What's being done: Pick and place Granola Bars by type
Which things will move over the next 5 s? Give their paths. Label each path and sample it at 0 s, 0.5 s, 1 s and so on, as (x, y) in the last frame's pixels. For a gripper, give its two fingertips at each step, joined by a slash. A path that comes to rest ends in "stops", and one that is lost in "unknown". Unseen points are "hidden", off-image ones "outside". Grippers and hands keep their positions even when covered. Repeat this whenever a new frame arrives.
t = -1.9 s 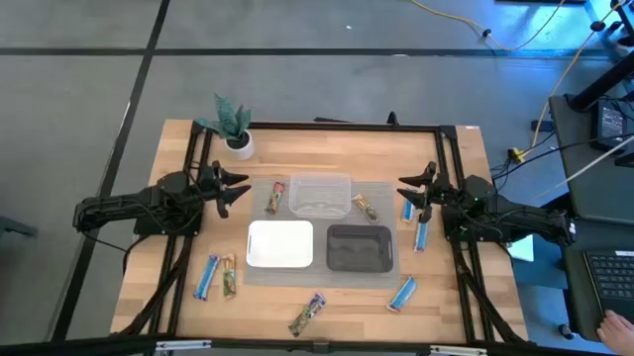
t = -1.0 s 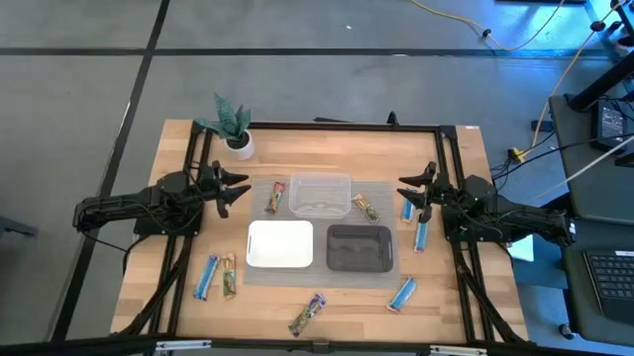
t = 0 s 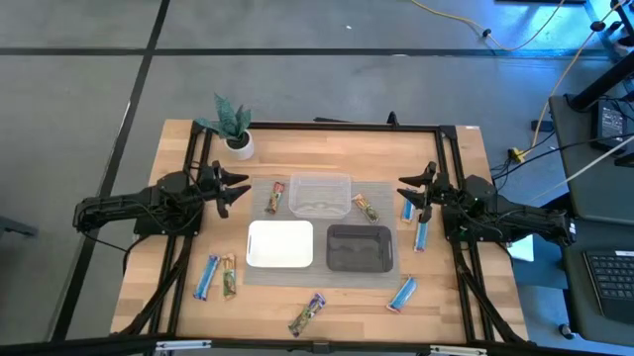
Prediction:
robot's left gripper: (249, 178)/(251, 187) (249, 177)/(251, 186) (247, 171)/(249, 179) (243, 153)/(249, 161) (270, 172)/(277, 178) (276, 179)/(284, 185) (275, 185)/(285, 195) (267, 185)/(277, 197) (268, 186)/(278, 196) (270, 187)/(281, 196) (270, 193)/(281, 201)
robot's right gripper: (397, 189)/(398, 179) (397, 187)/(399, 178) (398, 183)/(400, 176) (401, 175)/(403, 168) stops

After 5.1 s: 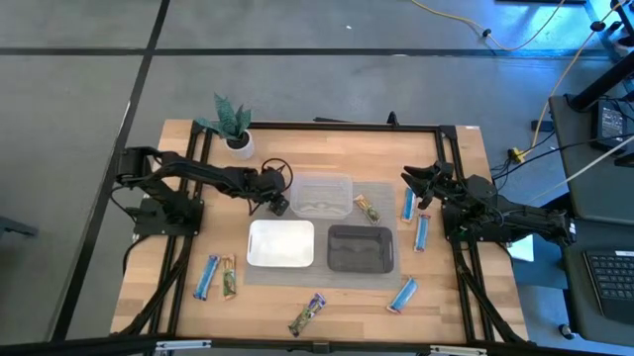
red and green granola bar: hidden hidden (278, 176) (296, 163) (318, 186) (319, 196) stops
robot's left gripper: (272, 193)/(282, 201) (272, 194)/(278, 198) (275, 187)/(279, 190) (301, 161)/(304, 167) (320, 187)/(322, 192) (319, 196)/(321, 201) (319, 195)/(320, 201) (319, 193)/(321, 201) (323, 186)/(325, 195) (320, 168)/(321, 179) (293, 162)/(294, 173)
robot's right gripper: (401, 174)/(404, 167) (401, 174)/(404, 167) (401, 174)/(404, 167) (401, 174)/(404, 167) (401, 173)/(404, 168) (401, 174)/(404, 168) (401, 173)/(404, 168) (401, 173)/(404, 168) (404, 172)/(408, 165) (381, 189)/(388, 183) (369, 203)/(380, 192)

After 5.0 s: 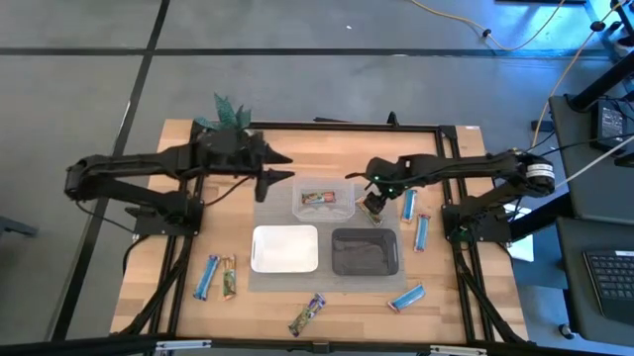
tan and green granola bar: (369, 211) (369, 211) hidden hidden hidden hidden hidden hidden hidden hidden (365, 255)
robot's left gripper: (293, 162)/(294, 173) (285, 169)/(287, 179) (285, 167)/(287, 176) (285, 167)/(287, 176) (285, 166)/(287, 176) (285, 166)/(287, 176) (285, 167)/(287, 176) (286, 195)/(285, 205) (284, 211)/(281, 222) stops
robot's right gripper: (369, 203)/(380, 192) (365, 215)/(375, 202) (366, 219)/(374, 209) (369, 217)/(373, 211) (364, 209)/(368, 204) (368, 203)/(372, 197) (366, 246)/(368, 238) (364, 253)/(366, 246) (366, 254)/(369, 247) stops

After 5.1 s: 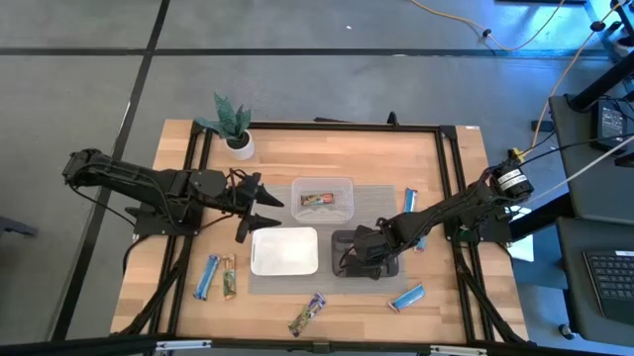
blue granola bar: (206, 277) (206, 277) (206, 277) (206, 277) (206, 277) (206, 277) (206, 279) (206, 281) hidden hidden (269, 247)
robot's left gripper: (285, 206)/(282, 223) (263, 206)/(267, 219) (227, 230)/(239, 238) (205, 249)/(220, 257) (206, 270)/(221, 275) (205, 264)/(218, 270) (209, 270)/(221, 278) (206, 270)/(214, 275) (215, 270)/(220, 273) (242, 258)/(246, 262) (280, 237)/(282, 243)
robot's right gripper: (366, 258)/(368, 251) (365, 256)/(371, 243) (365, 245)/(368, 229) (366, 235)/(370, 219) stops

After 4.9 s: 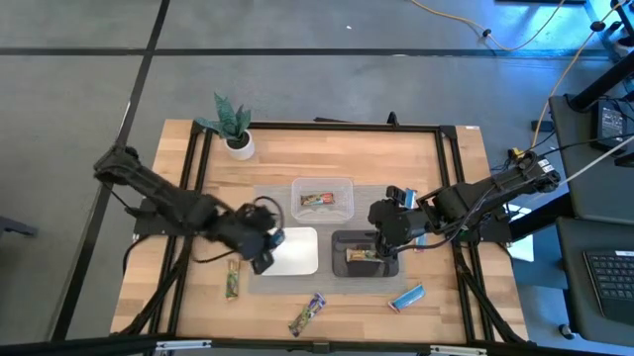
blue granola bar: (265, 246) (287, 248) (283, 252) stops
blue granola bar: (409, 205) (409, 205) (409, 205) hidden (409, 205) (409, 205) (409, 205) (409, 205) (404, 205) (397, 203) (375, 219)
robot's left gripper: (275, 239)/(277, 245) (294, 243)/(295, 250) (292, 247)/(293, 254) (290, 245)/(292, 256) (295, 216)/(297, 229) (292, 206)/(294, 220) (287, 205)/(288, 219) (286, 203)/(288, 217) (286, 201)/(288, 215) (286, 201)/(288, 215) (285, 211)/(288, 224)
robot's right gripper: (366, 235)/(369, 219) (365, 235)/(369, 219) (365, 235)/(369, 219) (370, 238)/(375, 223) (406, 210)/(419, 201) (414, 208)/(428, 204) (404, 208)/(418, 205) (402, 206)/(415, 204) (403, 209)/(411, 206) (396, 208)/(403, 204) (369, 225)/(372, 218)

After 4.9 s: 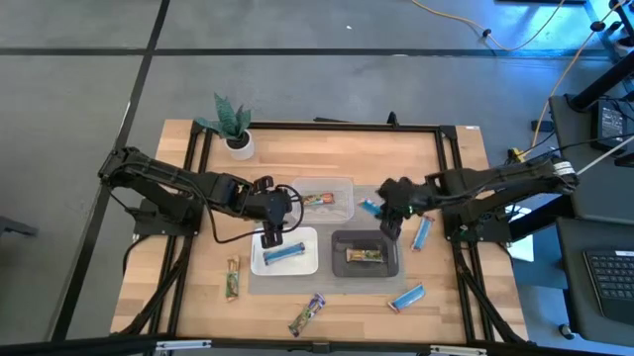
blue granola bar: (377, 212) (367, 247) (367, 252) (367, 257) (368, 258) (368, 260) (368, 264) stops
robot's left gripper: (285, 209)/(288, 222) (283, 217)/(287, 230) (281, 226)/(284, 239) (281, 227)/(284, 240) (284, 217)/(286, 231) (285, 210)/(287, 224) (287, 202)/(288, 216) stops
robot's right gripper: (375, 218)/(378, 211) (366, 253)/(367, 244) (368, 260)/(369, 252) (368, 264)/(372, 251) (400, 234)/(415, 231) (413, 228)/(429, 231) (410, 231)/(425, 234) (418, 225)/(433, 230) (416, 227)/(431, 231) (414, 225)/(429, 227) (415, 227)/(423, 227)

